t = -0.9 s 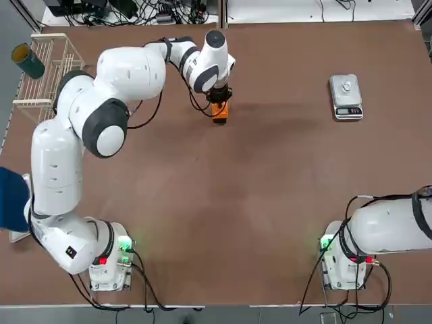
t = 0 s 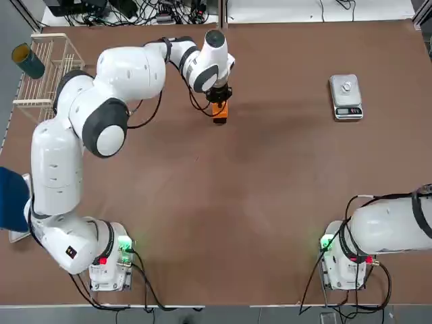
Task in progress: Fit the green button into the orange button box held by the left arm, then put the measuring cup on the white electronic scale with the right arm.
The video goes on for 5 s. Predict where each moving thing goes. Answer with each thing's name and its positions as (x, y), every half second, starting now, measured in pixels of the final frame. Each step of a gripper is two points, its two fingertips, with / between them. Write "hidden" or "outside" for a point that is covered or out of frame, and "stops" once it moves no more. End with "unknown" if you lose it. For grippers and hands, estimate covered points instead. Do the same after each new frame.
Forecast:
left gripper: (220, 107)/(220, 101) (220, 106)/(220, 101) (219, 105)/(219, 100) (219, 105)/(219, 99) (219, 101)/(219, 96) (218, 97)/(218, 92) outside outside outside outside outside

